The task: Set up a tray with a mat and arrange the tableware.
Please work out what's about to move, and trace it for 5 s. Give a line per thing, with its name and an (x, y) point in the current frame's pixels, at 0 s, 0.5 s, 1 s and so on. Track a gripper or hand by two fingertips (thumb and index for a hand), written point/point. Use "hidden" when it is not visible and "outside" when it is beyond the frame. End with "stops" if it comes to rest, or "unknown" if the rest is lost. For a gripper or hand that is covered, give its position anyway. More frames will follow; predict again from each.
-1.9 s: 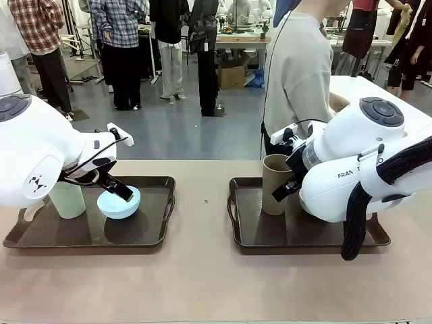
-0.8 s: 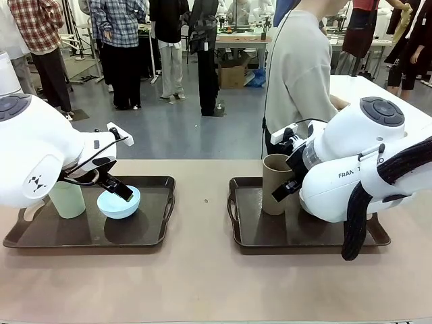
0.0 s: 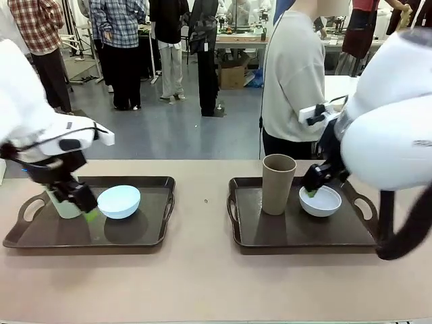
light blue cloth mat: hidden hidden hidden hidden (328, 108) (291, 115) (239, 123) (214, 123) (181, 116) (152, 112) (130, 119)
hand on the left: outside outside (335, 95)/(340, 98) (335, 95)/(340, 99) (327, 99)/(331, 102) (289, 105)/(289, 109) (224, 111)/(220, 116) (200, 108)/(202, 114) (171, 101)/(173, 106) (143, 99)/(145, 104) (118, 106)/(122, 110)
hand on the right: outside outside outside outside (323, 103)/(326, 109) (290, 110)/(294, 115) (257, 117)/(260, 124) (233, 123)/(232, 129) (196, 118)/(194, 124) (166, 114)/(164, 120) (148, 119)/(146, 126)
robot's left gripper: (97, 215)/(72, 198) (57, 216)/(28, 200) (66, 219)/(38, 204) (53, 168)/(36, 176) outside outside outside stops
robot's right gripper: (335, 180)/(305, 194) (375, 193)/(334, 207) (367, 189)/(329, 200) (403, 176)/(374, 164) outside outside outside stops

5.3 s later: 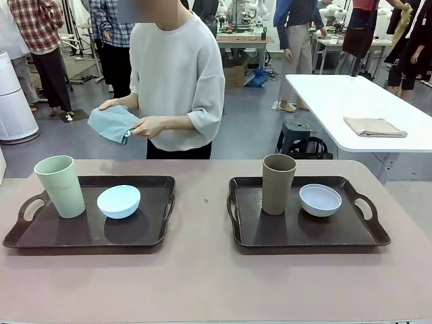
light blue cloth mat: (113, 124) (105, 136) (96, 142) (94, 143) (100, 141) (110, 136) (117, 129) (119, 130) (130, 128) (136, 130) (136, 133)
hand on the left: (100, 109)/(104, 113) (85, 121)/(84, 124) (72, 129)/(67, 131) (68, 130)/(62, 134) (74, 128)/(68, 131) (85, 121)/(78, 123) (88, 109)/(89, 112) (106, 106)/(108, 111) (121, 106)/(123, 111) (114, 109)/(113, 115) (119, 106)/(116, 114)
hand on the right: (134, 125)/(132, 132) (131, 134)/(131, 140) (127, 136)/(129, 142) (125, 134)/(129, 141) (131, 131)/(134, 138) (142, 128)/(144, 135) (144, 133)/(148, 142) (142, 127)/(143, 137) (140, 114)/(138, 121) (142, 105)/(138, 111) (140, 103)/(136, 109)
robot's right gripper: outside outside outside outside outside outside (388, 151)/(354, 130) (317, 135)/(277, 122) (315, 134)/(276, 120) (303, 141)/(262, 132) (245, 141)/(205, 140)

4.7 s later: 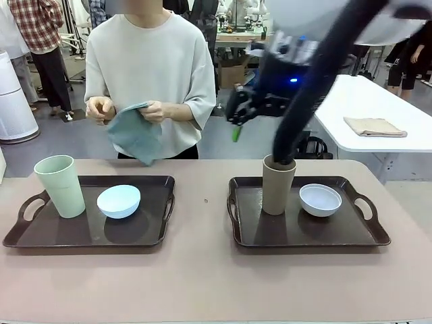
light blue cloth mat: (136, 133) (137, 134) (131, 139) (134, 140) (134, 141) (133, 139) (119, 134) (102, 125) (107, 117) (115, 110) (121, 108)
hand on the left: (107, 110)/(103, 118) (127, 104)/(125, 112) (128, 105)/(125, 112) (130, 104)/(124, 113) (127, 106)/(124, 114) (120, 104)/(118, 112) (101, 105)/(98, 112) (82, 95)/(77, 98) (92, 77)/(94, 83) (110, 74)/(114, 80) (109, 88)/(116, 98)
hand on the right: (144, 103)/(138, 110) (137, 102)/(134, 109) (134, 106)/(131, 112) (132, 107)/(130, 112) (133, 107)/(131, 113) outside outside outside outside (120, 86)/(125, 82) (135, 83)/(133, 80)
robot's left gripper: outside outside outside/(17, 146) (7, 164)/(23, 145) (10, 166)/(25, 147) (11, 183)/(25, 165) (21, 189)/(37, 172) (29, 188)/(44, 171) (30, 188)/(45, 171) (34, 189)/(47, 172) (46, 187)/(57, 170)
robot's right gripper: (279, 144)/(238, 139) (227, 144)/(189, 143) (186, 160)/(150, 161) (185, 157)/(149, 158) (178, 163)/(144, 165) (162, 176)/(130, 179) (163, 186)/(132, 189) (159, 190)/(128, 192) (159, 190)/(128, 193) (160, 194)/(129, 195) (158, 199)/(128, 200)

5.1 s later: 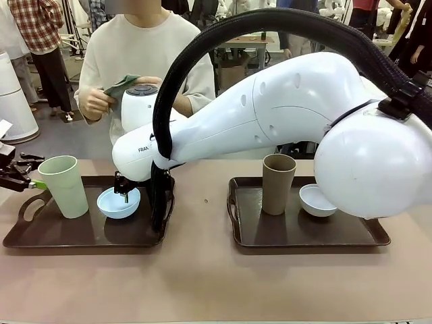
light green cup: (65, 187) (68, 187) (71, 188) (71, 188) (71, 188) (71, 188) (71, 188) (69, 186) (59, 174) (26, 128) (19, 117)
light blue bowl: (119, 202) (119, 202) (119, 202) (119, 202) (119, 202) (119, 202) (118, 202) (115, 200) (113, 191) (98, 155) (93, 146)
light blue cloth mat: (121, 108) (119, 110) (117, 113) (116, 114) (115, 114) (114, 117) (111, 122) (113, 119) (118, 106) (118, 95) (108, 126)
hand on the left: (108, 92)/(115, 102) (107, 86)/(108, 94) (105, 80)/(100, 86) (109, 83)/(103, 89) (113, 85)/(107, 92) (110, 89)/(104, 95) (91, 94)/(86, 98) (70, 80)/(66, 86) (50, 49)/(53, 59) (42, 37)/(45, 47) (27, 87)/(29, 96)
hand on the right: (138, 82)/(135, 80) (128, 84)/(124, 85) (117, 85)/(113, 90) (118, 87)/(114, 92) (118, 90)/(115, 94) (128, 94)/(124, 98) (164, 102)/(161, 108) (174, 96)/(171, 103) (184, 67)/(181, 74) outside outside
robot's left gripper: (48, 187)/(58, 171) (53, 190)/(64, 174) (56, 198)/(71, 180) (57, 202)/(73, 184) (64, 204)/(81, 186) (80, 200)/(85, 194) (78, 201)/(86, 192) (71, 203)/(85, 186) (62, 193)/(76, 177) (25, 145)/(42, 129) (11, 131)/(27, 113)
robot's right gripper: (158, 199)/(128, 201) (157, 199)/(127, 200) (157, 199)/(127, 200) (157, 199)/(127, 200) (154, 201)/(124, 201) (146, 202)/(128, 202) (143, 203)/(128, 203) (135, 201)/(133, 201) (136, 195)/(134, 195) (127, 158)/(125, 157) (117, 145)/(115, 145)

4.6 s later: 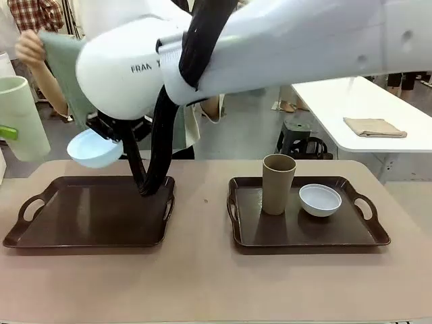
light green cup: (20, 119) (18, 117) (17, 115) (17, 115) (17, 115) (17, 115) (17, 115) (18, 121) (26, 149) (34, 169) (36, 170)
light blue bowl: (95, 148) (93, 146) (91, 144) (90, 144) (90, 144) (90, 144) (90, 144) (92, 147) (102, 169) (107, 196) (110, 198)
light blue cloth mat: (118, 93) (105, 135) (93, 176) (88, 202) (88, 218) (88, 227) stops
hand on the left: (40, 34)/(43, 45) (24, 100)/(25, 109) (8, 166)/(7, 173) (18, 187)/(14, 195) (45, 179)/(38, 188) (63, 168)/(58, 177) (76, 157)/(79, 164) (115, 161)/(113, 167) outside (111, 169)/(107, 176) (111, 169)/(107, 176)
hand on the right: outside outside (157, 191)/(153, 202) (161, 186)/(159, 197) (166, 177)/(170, 189) (173, 167)/(179, 178) (186, 158)/(189, 167) (204, 160)/(207, 168) (200, 162)/(203, 170) outside outside
robot's left gripper: (20, 138)/(37, 121) (12, 132)/(29, 114) (14, 133)/(31, 116) (14, 133)/(31, 115) (14, 133)/(31, 115) (14, 133)/(31, 115) (14, 133)/(31, 115) (14, 134)/(31, 116) (27, 168)/(44, 149) (37, 186)/(53, 168) (37, 187)/(54, 169)
robot's right gripper: (125, 152)/(123, 152) (119, 145)/(117, 145) (121, 146)/(118, 146) (120, 146)/(118, 146) (120, 146)/(118, 146) (120, 146)/(118, 146) (120, 146)/(118, 146) (120, 146)/(118, 146) (129, 173)/(127, 173) (131, 199)/(130, 199) (134, 201)/(132, 200)

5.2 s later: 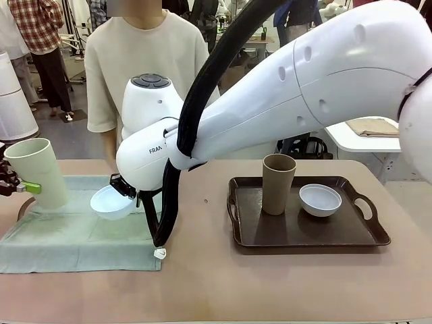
light green cup: (38, 173) (55, 185) (59, 185) (61, 186) (63, 188) stops
light blue bowl: (113, 202) (115, 207) (117, 208) stops
hand on the left: outside outside outside outside outside outside outside outside (347, 115)/(354, 111) (360, 115)/(369, 112) (363, 115)/(372, 113)
hand on the right: outside outside outside outside outside outside outside outside (375, 129)/(381, 133) (383, 128)/(389, 135) (383, 128)/(391, 131)
robot's left gripper: (41, 191)/(58, 173) (57, 200)/(71, 183) (62, 201)/(75, 184) (65, 204)/(78, 186) (63, 205)/(78, 185) (43, 207)/(61, 188) (3, 201)/(25, 185) (23, 185)/(21, 167) (40, 180)/(27, 165) (45, 174)/(29, 161) (44, 176)/(29, 162)
robot's right gripper: (136, 205)/(135, 205) (137, 209)/(135, 209) (138, 211)/(137, 211) (143, 213)/(132, 212) (154, 212)/(126, 209) (153, 202)/(125, 200) (164, 186)/(134, 183) (203, 176)/(171, 176) (226, 164)/(191, 164) stops

